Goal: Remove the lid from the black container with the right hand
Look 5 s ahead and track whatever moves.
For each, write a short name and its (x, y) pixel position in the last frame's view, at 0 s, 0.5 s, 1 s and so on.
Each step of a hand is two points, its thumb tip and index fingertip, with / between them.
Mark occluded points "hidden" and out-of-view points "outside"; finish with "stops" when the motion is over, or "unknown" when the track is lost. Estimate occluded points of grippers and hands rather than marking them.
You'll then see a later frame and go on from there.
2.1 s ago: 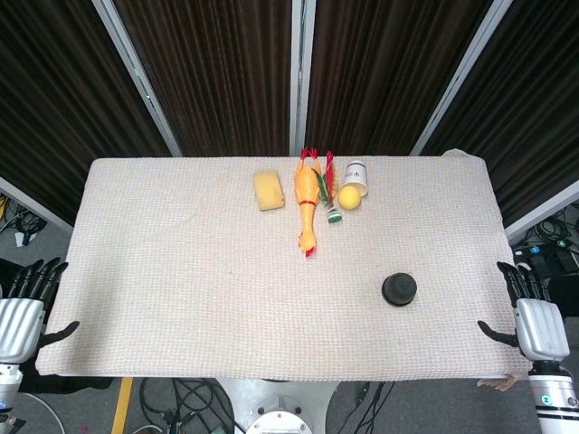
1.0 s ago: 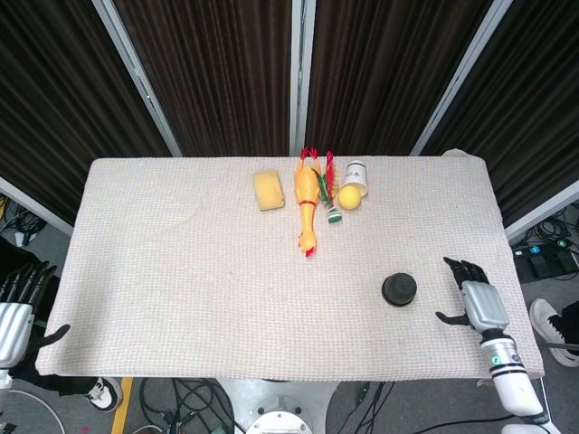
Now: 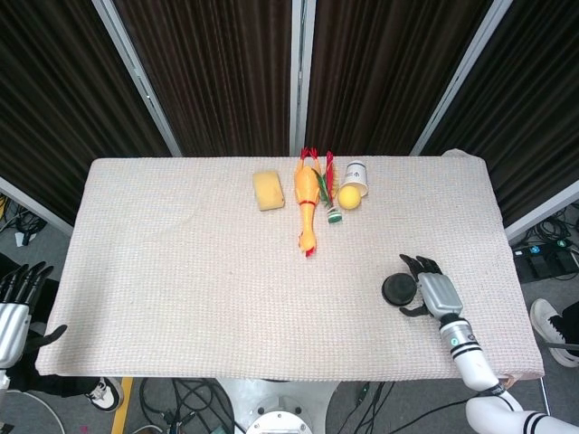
black container lid: (400, 288) (400, 288) (400, 288) (400, 288) (399, 286) (402, 278) (410, 257) (418, 233) (394, 257) (424, 242) (382, 272)
black container base with dice: (398, 290) (398, 290) (398, 290) (398, 290) (398, 288) (401, 280) (408, 258) (414, 235) (393, 259) (421, 243) (380, 273)
left robot hand: (66, 326)/(52, 267) (65, 326)/(52, 268) (64, 326)/(50, 267) (64, 326)/(50, 267) (69, 319)/(54, 261) (71, 316)/(56, 257) (72, 316)/(56, 257) (72, 316)/(57, 257) (73, 319)/(59, 259) (71, 320)/(56, 261) (75, 317)/(60, 258)
right robot hand: (400, 308)/(400, 255) (397, 311)/(396, 257) (396, 307)/(398, 255) (396, 306)/(397, 256) (396, 303)/(396, 258) (399, 295)/(398, 256) (404, 276)/(405, 237) (409, 255)/(413, 213) (392, 277)/(386, 238) (417, 262)/(423, 220) (383, 291)/(376, 250)

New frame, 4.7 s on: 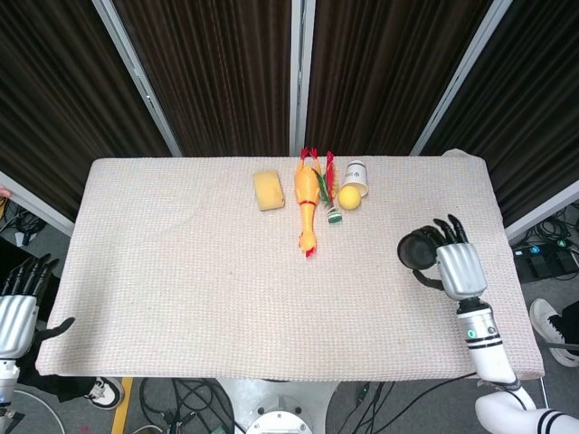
black container lid: (418, 250) (357, 287) (411, 259) (379, 277) (348, 298) (392, 278) (412, 278) (402, 284) stops
black container base with dice: (416, 251) (356, 288) (410, 260) (378, 278) (347, 299) (391, 278) (411, 279) (401, 285) (403, 289) stops
right robot hand: (413, 269)/(413, 231) (363, 306)/(352, 263) (410, 278)/(404, 241) (383, 295)/(371, 259) (356, 315)/(337, 279) (394, 296)/(384, 259) (413, 295)/(404, 260) (403, 300)/(394, 266) (405, 308)/(394, 255) (407, 305)/(397, 256) (403, 303)/(394, 262)

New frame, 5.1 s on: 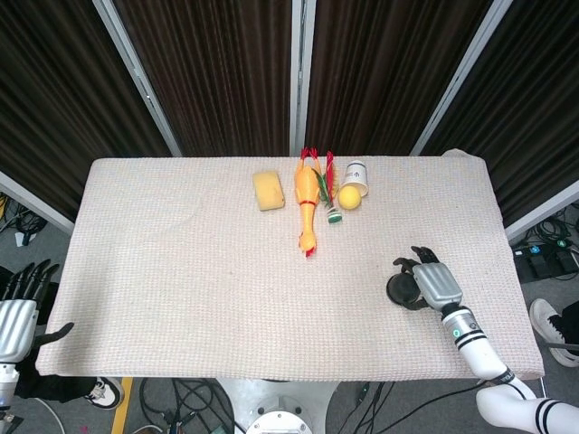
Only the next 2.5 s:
black container lid: (404, 288) (406, 282) (437, 278) (445, 280) (441, 284) (441, 284)
right robot hand: (403, 303)/(394, 263) (402, 297)/(396, 258) (432, 292)/(431, 251) (445, 294)/(446, 245) (456, 295)/(461, 236) (470, 289)/(481, 228)

